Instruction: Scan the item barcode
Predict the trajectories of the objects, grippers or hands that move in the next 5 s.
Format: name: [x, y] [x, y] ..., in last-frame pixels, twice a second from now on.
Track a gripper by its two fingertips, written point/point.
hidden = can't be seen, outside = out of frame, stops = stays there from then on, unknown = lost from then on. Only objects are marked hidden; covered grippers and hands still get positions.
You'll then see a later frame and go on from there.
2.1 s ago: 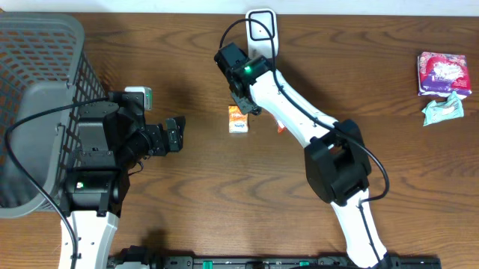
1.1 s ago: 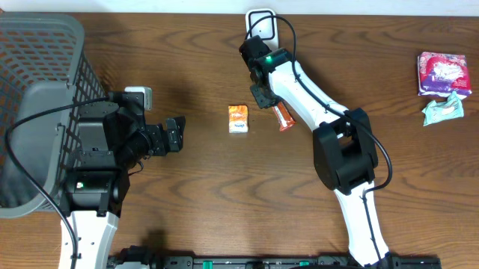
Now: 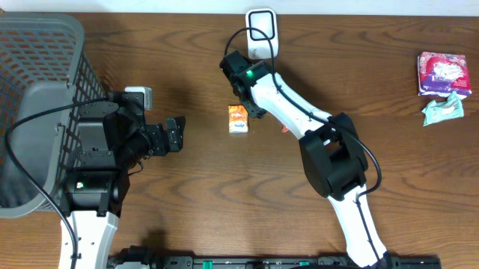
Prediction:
red candy bar: [275, 106] [275, 106] [283, 102] [290, 97] hidden hidden hidden [284, 104] [266, 105] [276, 113] [282, 113]
robot's right gripper: [264, 106]/[275, 97] [270, 106]/[281, 97] [275, 103]/[286, 96] [273, 101]/[282, 92] [276, 100]/[284, 92] [278, 102]/[287, 95] [288, 99]/[295, 95] [279, 104]/[279, 104] [259, 98]/[259, 98] [279, 110]/[280, 110] [304, 92]/[315, 95]

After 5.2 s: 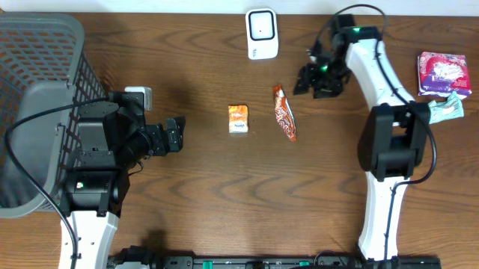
red candy bar: [284, 113] [284, 113] [284, 113] [277, 87] [265, 49] [256, 24] [274, 29] [347, 32] [424, 66] [445, 92] [447, 96]
robot's right gripper: [292, 93]/[311, 96] [267, 103]/[293, 99] [278, 106]/[278, 106] [274, 86]/[274, 86] [266, 18]/[266, 18] [256, 7]/[256, 7] [266, 11]/[266, 11] [356, 3]/[356, 3] [437, 45]/[437, 45] [455, 70]/[463, 72] [441, 68]/[465, 75]

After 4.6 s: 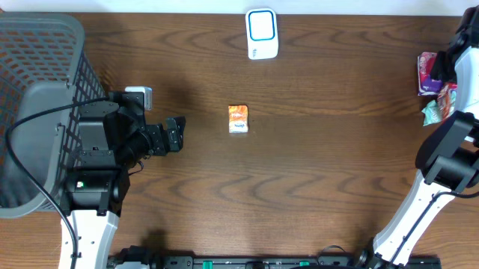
robot's right gripper: [446, 73]/[468, 78] [437, 59]/[461, 65] [343, 34]/[360, 38] [259, 79]/[281, 78] [233, 113]/[248, 112] [238, 115]/[250, 114] [249, 116]/[262, 113] [252, 118]/[264, 115] [252, 109]/[265, 106] [230, 115]/[230, 115] [238, 122]/[238, 122]

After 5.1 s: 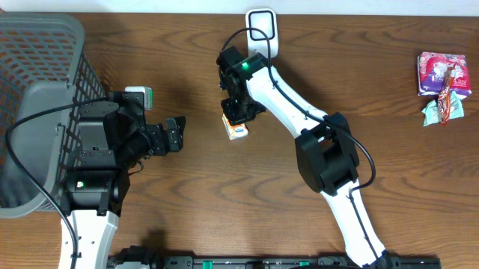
small orange tissue pack: [235, 126] [244, 122] [258, 116] [265, 114] [268, 116] [265, 118] [265, 118] [266, 118] [257, 114] [254, 114] [260, 118]
robot's right gripper: [239, 122]/[239, 122] [248, 119]/[248, 119] [263, 113]/[263, 113] [269, 112]/[269, 112] [284, 112]/[285, 112] [276, 108]/[282, 107] [250, 110]/[261, 105] [254, 117]/[263, 112] [253, 113]/[253, 113] [252, 102]/[252, 102] [278, 110]/[282, 112]

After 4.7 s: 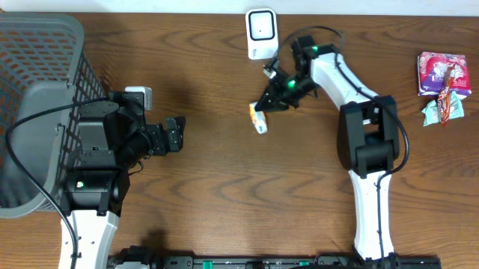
small orange tissue pack: [258, 117] [261, 119] [263, 122] [265, 123] [265, 98] [267, 58] hidden hidden hidden [451, 87] [449, 103]
robot's right gripper: [257, 109]/[259, 109] [287, 109]/[293, 111] [273, 104]/[285, 106] [262, 119]/[266, 118] [264, 107]/[264, 107] [281, 11]/[281, 11] [273, 11]/[273, 11] [287, 14]/[287, 14] [415, 43]/[415, 43] [460, 73]/[460, 73] [462, 96]/[462, 96]

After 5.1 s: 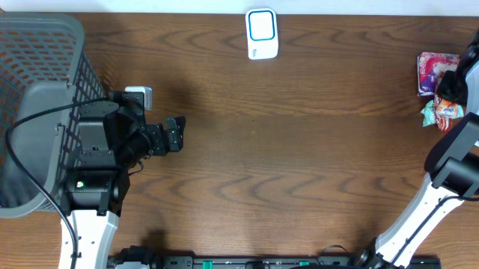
red candy bar: [445, 105] [424, 96] stops
small orange tissue pack: [448, 107] [436, 102] [436, 102] [436, 102] [440, 116] [445, 130] [449, 144] stops
mint green packet: [442, 111] [423, 104] stops
robot's right gripper: [458, 99]/[462, 101] [448, 77]/outside [445, 36]/outside [377, 47]/[416, 58] [355, 71]/[392, 74] [335, 118]/[374, 109] [330, 129]/[367, 121] [334, 143]/[371, 139] [332, 153]/[368, 148] [322, 153]/[358, 143] [318, 163]/[354, 151]

